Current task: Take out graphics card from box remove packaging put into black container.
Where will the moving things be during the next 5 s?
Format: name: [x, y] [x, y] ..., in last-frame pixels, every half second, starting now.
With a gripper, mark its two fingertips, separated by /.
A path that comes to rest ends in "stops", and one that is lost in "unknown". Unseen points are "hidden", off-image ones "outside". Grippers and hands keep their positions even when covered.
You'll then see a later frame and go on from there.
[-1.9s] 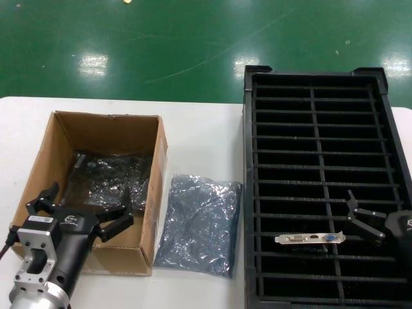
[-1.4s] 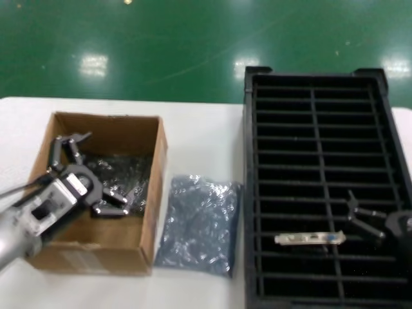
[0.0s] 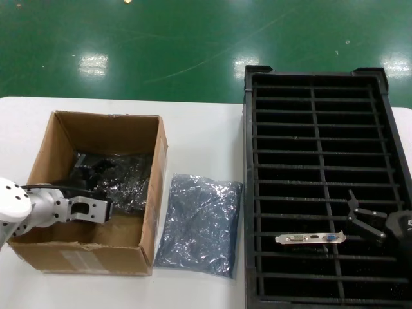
graphics card: [111, 181] [111, 175] [112, 169] [110, 158] [97, 128] [86, 129] [104, 159] [111, 171] stops
translucent anti-static bag: [107, 182] [109, 176] [110, 170] [108, 159] [97, 129] [87, 130] [108, 161] [116, 174] stops
robot's left gripper: [110, 167]/[106, 206] [110, 167]/[107, 190] [106, 166]/[105, 173] [101, 151]/[101, 154] [87, 119]/[87, 122] [75, 111]/[76, 115] [106, 156]/[105, 160] stops
robot's right gripper: [352, 193]/outside [352, 193]/outside [352, 193]/outside [352, 193]/outside [352, 193]/outside [352, 193]/outside [352, 193]/outside [343, 181]/outside [229, 174]/[293, 140] [187, 215]/[230, 169] [161, 209]/[184, 178]

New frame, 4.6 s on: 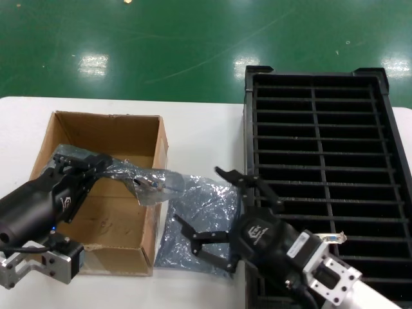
robot's right gripper: [182, 216]/[219, 173] [163, 201]/[181, 177] [164, 189]/[170, 182] [148, 186]/[150, 183] [144, 186]/[146, 183] [141, 189]/[146, 182] [137, 183]/[147, 170] [134, 176]/[141, 168] [136, 184]/[138, 180] [139, 183]/[141, 180] [143, 180]/[147, 175]

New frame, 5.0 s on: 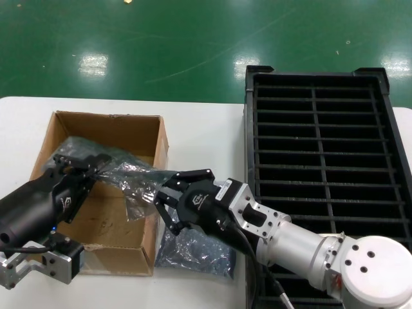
graphics card: [115, 167] [115, 167] [115, 166] [116, 167] [120, 173] [118, 173] [119, 171] [120, 172] [120, 170] [129, 173] [135, 179]
translucent anti-static bag: [117, 173] [117, 174] [118, 174] [119, 176] [125, 181] [123, 182] [125, 182] [126, 181] [124, 178] [130, 180] [132, 185]
robot's right gripper: [143, 180]/[147, 175] [140, 179]/[152, 162] [131, 180]/[144, 164] [140, 173]/[146, 165] [142, 180]/[147, 173] [138, 181]/[144, 174] [132, 178]/[142, 166] [132, 176]/[146, 159] [135, 167]/[142, 160] [147, 169]/[152, 162] [149, 178]/[155, 171]

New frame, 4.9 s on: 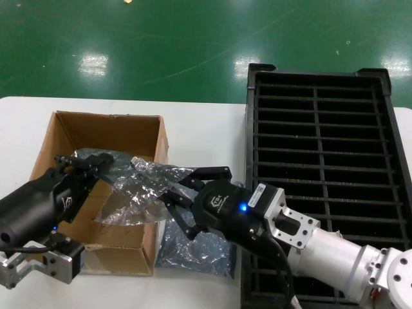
graphics card: [136, 178] [131, 180] [130, 182] [128, 183] [136, 180] [133, 189] [132, 189] [133, 189] [133, 185] [137, 183] [143, 183]
translucent anti-static bag: [133, 185] [128, 182] [127, 183] [126, 183] [131, 184] [129, 192] [128, 192] [131, 191] [131, 186] [133, 186] [137, 188]
robot's right gripper: [151, 177]/[157, 169] [141, 179]/[147, 172] [137, 173]/[143, 167] [131, 188]/[137, 180] [140, 183]/[147, 175] [136, 196]/[142, 188] [135, 196]/[141, 189] [127, 195]/[136, 184] [129, 188]/[140, 176] [135, 180]/[142, 173] [144, 185]/[150, 178]

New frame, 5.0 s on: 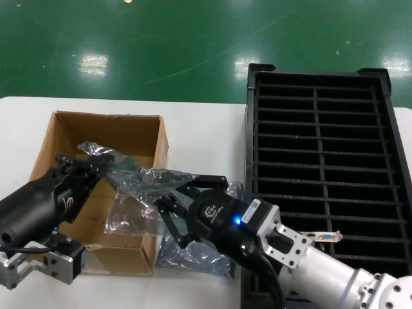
graphics card: [143, 183] [149, 191] [145, 189] [146, 174] [149, 177] [151, 175] [158, 185] [168, 194] [171, 197] [183, 213] [234, 196]
translucent anti-static bag: [137, 188] [144, 194] [141, 189] [142, 177] [144, 179] [145, 177] [148, 185] [151, 185] [151, 184] [160, 192] [168, 184]
robot's right gripper: [144, 185]/[150, 178] [147, 196]/[153, 188] [138, 190]/[144, 182] [142, 173]/[148, 166] [141, 180]/[147, 172] [140, 167]/[147, 159] [152, 190]/[158, 181] [166, 209]/[171, 200] [176, 201]/[182, 192] [168, 218]/[174, 208] [235, 195]/[240, 185]

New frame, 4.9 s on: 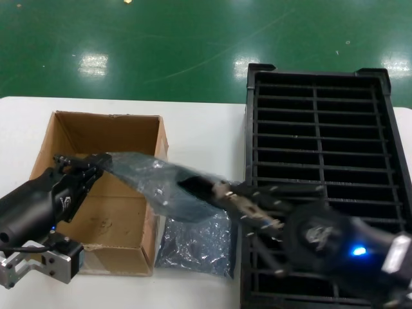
graphics card: [222, 200] [283, 182] [296, 229] [308, 270] [302, 264] [300, 257] [299, 253] [299, 258] [295, 260] [295, 260] [290, 252]
translucent anti-static bag: [167, 185] [171, 178] [172, 183] [173, 188] stops
robot's right gripper: [219, 201]/[225, 191] [291, 176]/[297, 166] [318, 214]/[322, 204] [301, 261]/[304, 251] [292, 260]/[294, 250] [290, 250]/[292, 240] [297, 244]/[299, 235] [292, 256]/[294, 246] [286, 268]/[288, 258] [287, 272]/[288, 262] [278, 257]/[279, 247]

